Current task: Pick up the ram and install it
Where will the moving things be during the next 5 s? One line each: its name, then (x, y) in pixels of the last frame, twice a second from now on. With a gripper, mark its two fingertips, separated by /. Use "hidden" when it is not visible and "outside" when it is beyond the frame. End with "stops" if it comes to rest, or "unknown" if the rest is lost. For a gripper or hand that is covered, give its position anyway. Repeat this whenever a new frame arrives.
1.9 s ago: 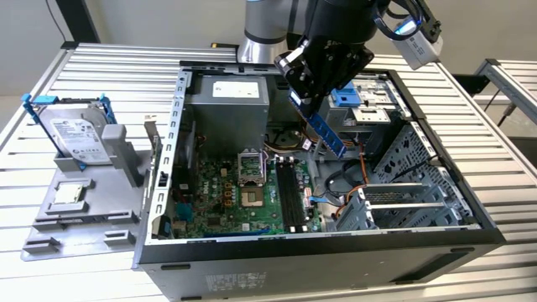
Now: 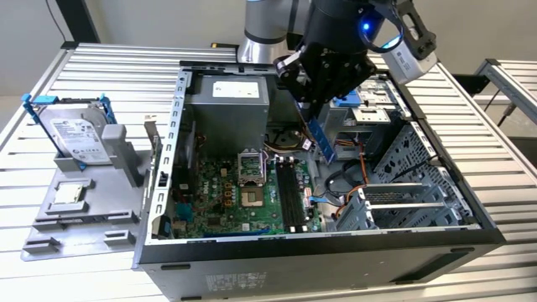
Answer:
blue RAM stick: (315, 131) (318, 135) (320, 138) (321, 141) (321, 143) (321, 145) (320, 147) (320, 150) (319, 152) (317, 155) (315, 159)
black robot gripper: (308, 121)/(315, 118) (311, 125)/(317, 122) (313, 128)/(320, 126) (315, 131)/(321, 129) (315, 134)/(321, 131) (314, 136)/(321, 134) (314, 138)/(320, 136) (313, 140)/(320, 139) (312, 144)/(319, 142) (311, 147)/(318, 145) (309, 151)/(315, 150)

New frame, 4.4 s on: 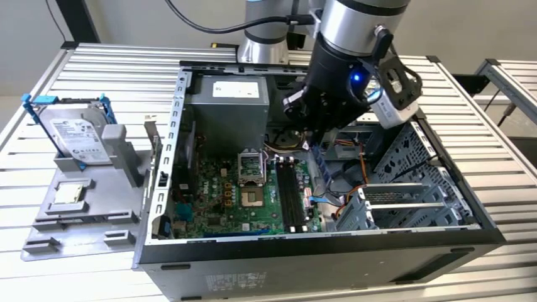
blue RAM stick: (317, 154) (315, 159) (313, 163) (311, 166) (310, 168) stops
black robot gripper: (311, 146)/(318, 144) (309, 150)/(316, 149) (307, 154)/(314, 154) (306, 157)/(312, 156) (305, 159)/(311, 158) stops

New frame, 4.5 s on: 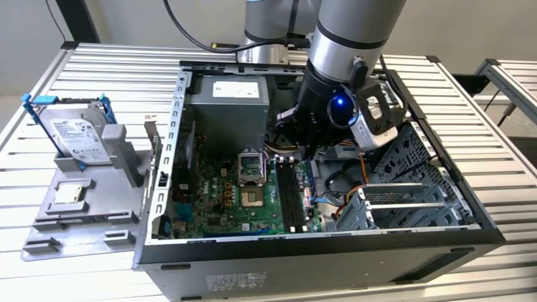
blue RAM stick: (309, 170) (309, 171) (309, 171) (309, 171) (308, 172) (307, 174) (306, 176) (304, 179) (304, 182) (303, 185) (302, 188)
black robot gripper: (304, 161)/(310, 160) (304, 161)/(310, 161) (304, 162)/(310, 161) (304, 162)/(310, 161) (303, 163)/(310, 162) (303, 164)/(310, 164) (301, 168)/(308, 167) (300, 171)/(307, 170) (299, 174)/(306, 173) (299, 177)/(305, 176) (298, 180)/(305, 179)

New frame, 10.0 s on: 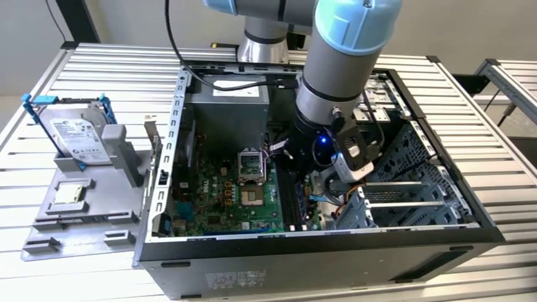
black robot gripper: (295, 184)/(302, 183) (295, 185)/(302, 184) (294, 186)/(301, 185) (290, 185)/(306, 183) (289, 178)/(312, 176) (293, 175)/(309, 173) (296, 175)/(306, 174) stops

